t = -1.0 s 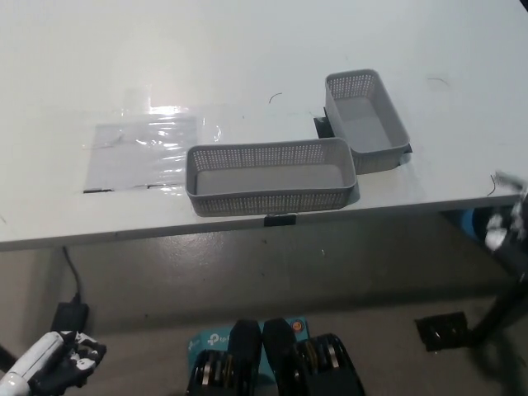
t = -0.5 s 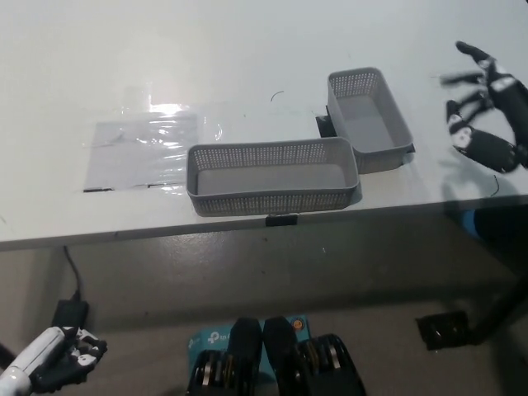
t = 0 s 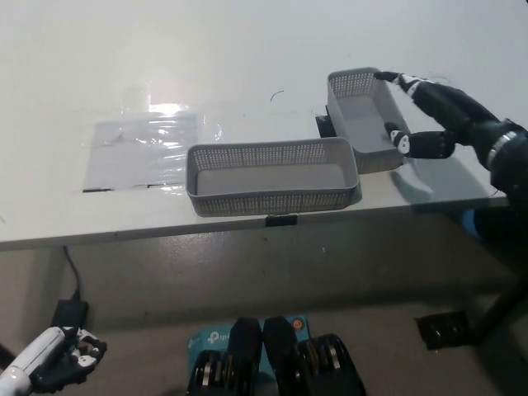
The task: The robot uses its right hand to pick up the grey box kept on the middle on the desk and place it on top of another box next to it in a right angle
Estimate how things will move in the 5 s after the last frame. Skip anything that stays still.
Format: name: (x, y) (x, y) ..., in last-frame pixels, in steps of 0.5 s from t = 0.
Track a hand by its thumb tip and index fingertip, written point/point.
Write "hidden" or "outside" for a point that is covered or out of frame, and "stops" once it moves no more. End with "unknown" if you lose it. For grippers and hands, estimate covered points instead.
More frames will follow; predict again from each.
short grey plastic basket: (368, 120) (368, 120) (373, 120) (397, 101) (408, 118) (413, 118) (439, 82) (370, 73) (304, 110) (280, 142) (277, 143)
left robot hand: (98, 351)/(106, 345) (100, 342)/(108, 337) (101, 335)/(108, 329) (102, 328)/(111, 321) (101, 329)/(110, 323) (99, 339)/(108, 333) (98, 345)/(107, 339) (99, 348)/(107, 342) (101, 347)/(110, 340) (107, 343)/(115, 337) (111, 343)/(119, 337)
right robot hand: (388, 125)/(375, 75) (366, 148)/(349, 103) (383, 174)/(365, 139) (386, 171)/(370, 144) (378, 170)/(368, 151) (375, 159)/(371, 142) (396, 116)/(395, 99) (332, 113)/(330, 93) (276, 146)/(272, 127) (257, 176)/(252, 159) (254, 182)/(250, 166)

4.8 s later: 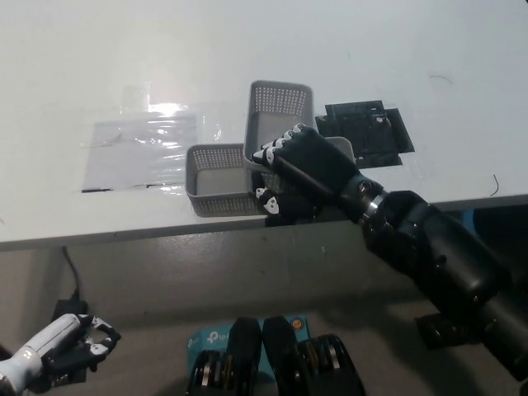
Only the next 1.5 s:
short grey plastic basket: (279, 138) (273, 151) (242, 153) (243, 149)
right robot hand: (256, 174)/(252, 158) (252, 195)/(247, 177) (243, 210)/(215, 151) (269, 215)/(239, 138)

